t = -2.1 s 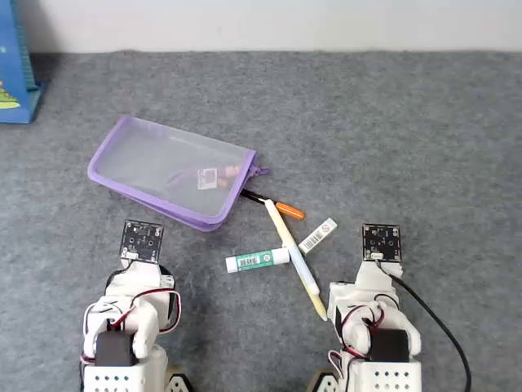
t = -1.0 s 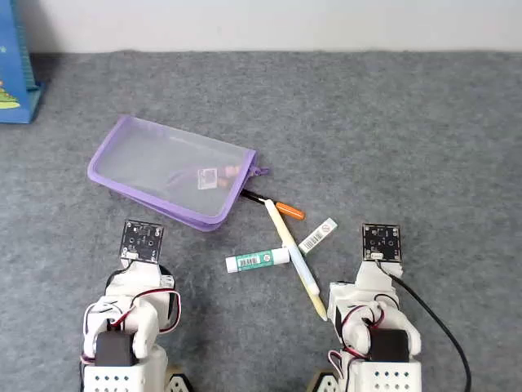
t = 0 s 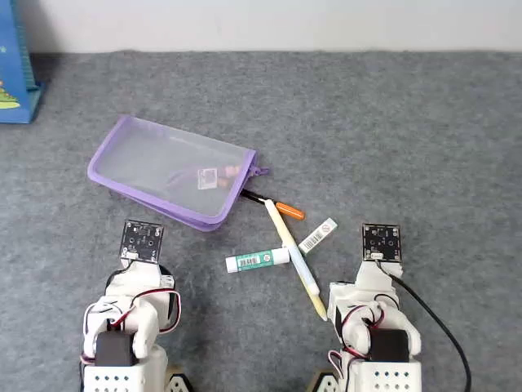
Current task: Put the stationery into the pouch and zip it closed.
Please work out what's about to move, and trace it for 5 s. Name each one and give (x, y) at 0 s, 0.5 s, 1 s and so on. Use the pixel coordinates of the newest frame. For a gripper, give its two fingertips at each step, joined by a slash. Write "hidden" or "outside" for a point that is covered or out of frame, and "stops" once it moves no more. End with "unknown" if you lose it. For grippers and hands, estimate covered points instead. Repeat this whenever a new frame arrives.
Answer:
purple mesh zipper pouch: (173, 171) (173, 171) (173, 171) (173, 171) (173, 171) (172, 171) (168, 171) (165, 171) (172, 171) (203, 170) (216, 183)
right gripper: (364, 284)/(370, 284) (359, 286)/(366, 285) (349, 255)/(363, 252) (340, 223)/(360, 219) (306, 196)/(327, 189) (263, 177)/(283, 166) (255, 176)/(273, 164) (248, 175)/(264, 164) (255, 166)/(263, 161) (279, 151)/(287, 146) (290, 180)/(300, 175)

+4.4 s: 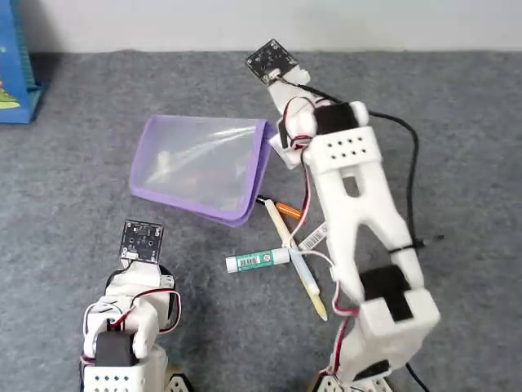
purple mesh zipper pouch: (201, 167) (213, 181) (226, 194) (223, 194) (215, 185) (214, 180) (213, 178) (212, 172) (212, 167) (226, 162) (258, 147)
right gripper: (277, 145)/(285, 140) (288, 174)/(298, 169) (298, 203)/(311, 198) (298, 222)/(320, 215) (292, 226)/(320, 218) (293, 219)/(319, 214) (297, 220)/(315, 216) (299, 212)/(313, 210) (304, 212)/(316, 211) (313, 187)/(325, 185) (336, 132)/(347, 128)

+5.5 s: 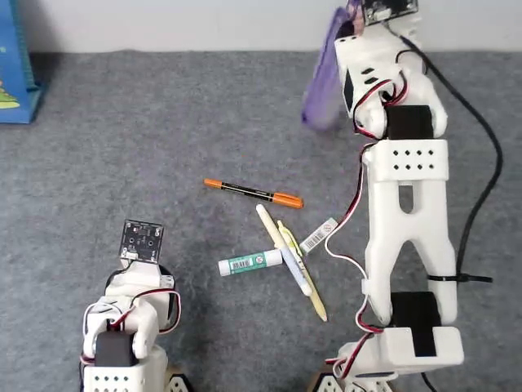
purple mesh zipper pouch: (329, 72) (308, 101) (334, 82) (349, 83) (334, 90) (324, 143) (313, 175) (313, 185) (315, 188) (303, 202) (301, 209)
left gripper: (142, 272)/(148, 273) (142, 272)/(148, 273) (142, 272)/(148, 273) (142, 272)/(148, 273) (142, 272)/(148, 273) (142, 272)/(148, 273) (142, 272)/(148, 273) (142, 272)/(148, 273) (141, 246)/(148, 247) (197, 248)/(240, 269) (217, 245)/(270, 273)
right gripper: (348, 23)/(360, 20) (282, 59)/(294, 51) (359, 18)/(369, 10) (390, 10)/(400, 0) (343, 13)/(352, 4) (318, 133)/(325, 123) (320, 201)/(328, 192) (321, 227)/(333, 219) (323, 227)/(337, 220) (295, 245)/(312, 235) (290, 257)/(308, 247)

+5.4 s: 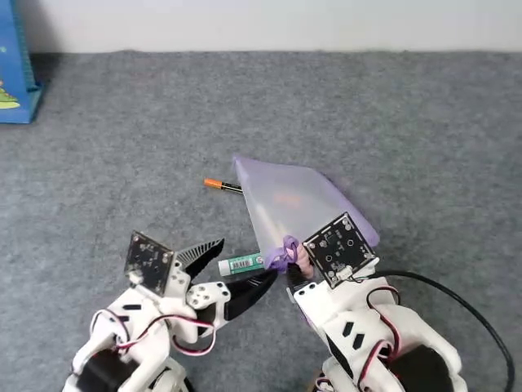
purple mesh zipper pouch: (301, 212) (302, 213) (305, 209) (297, 213) (290, 212) (294, 212) (301, 215) (304, 217) (306, 217) (303, 216) (291, 216)
left gripper: (223, 239)/(277, 270) (232, 239)/(275, 266) (237, 238)/(252, 248) (221, 234)/(228, 236) (216, 238)/(222, 240) (224, 242)/(237, 248) (234, 244)/(257, 255) (243, 249)/(273, 264) (251, 273)/(277, 290) (236, 249)/(264, 265) (221, 238)/(238, 246)
right gripper: (292, 265)/(310, 254) (295, 269)/(313, 258) (299, 278)/(315, 268) (321, 273)/(337, 264) (360, 266)/(376, 260) (367, 265)/(382, 259) (364, 265)/(380, 258) (358, 265)/(374, 258) (360, 269)/(376, 262) stops

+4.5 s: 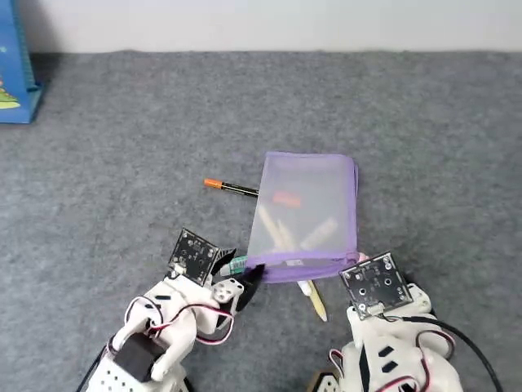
purple mesh zipper pouch: (303, 216) (291, 216) (262, 215) (213, 218) (192, 239) (179, 236) stops
left gripper: (236, 249)/(264, 265) (221, 238)/(238, 246) (191, 236)/(199, 241) (145, 245)/(151, 255) (132, 251)/(140, 256) (121, 250)/(128, 255) stops
right gripper: (361, 269)/(377, 262) (364, 270)/(380, 263) (352, 264)/(368, 255) (324, 254)/(346, 239) (327, 266)/(376, 244) (339, 258)/(385, 243) (329, 248)/(368, 240) (319, 238)/(352, 237) (311, 228)/(335, 234) (311, 226)/(327, 229) (306, 224)/(324, 222)

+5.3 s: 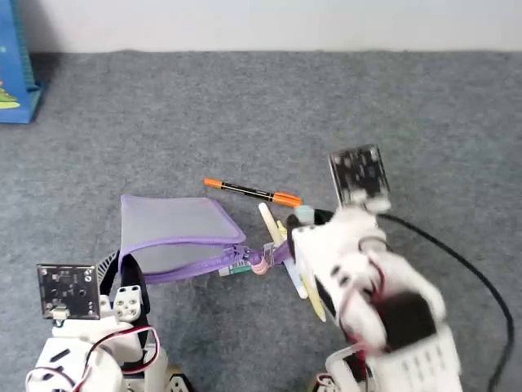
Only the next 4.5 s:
purple mesh zipper pouch: (179, 237) (179, 237) (179, 237) (178, 238) (170, 239) (174, 241) (174, 239) (174, 239) (163, 241) (159, 235)
eraser with barcode sleeve: (304, 217) (251, 247) (193, 249) (182, 252) (184, 261) (184, 257) (183, 228) (183, 222) (170, 226) (168, 231)
left gripper: (119, 250)/(127, 255) (119, 250)/(127, 255) (119, 250)/(127, 255) (119, 250)/(127, 255) (120, 250)/(130, 256) (117, 250)/(126, 255) (118, 250)/(127, 255) (118, 250)/(127, 254) (104, 249)/(112, 251) (97, 248)/(105, 247)
right gripper: (292, 217)/(315, 211) (236, 252)/(256, 232) (179, 254)/(194, 230) (169, 257)/(180, 236) (172, 265)/(182, 245) (174, 264)/(187, 238) (206, 252)/(230, 217) (279, 241)/(314, 229) (304, 238)/(343, 231) (296, 237)/(333, 229)

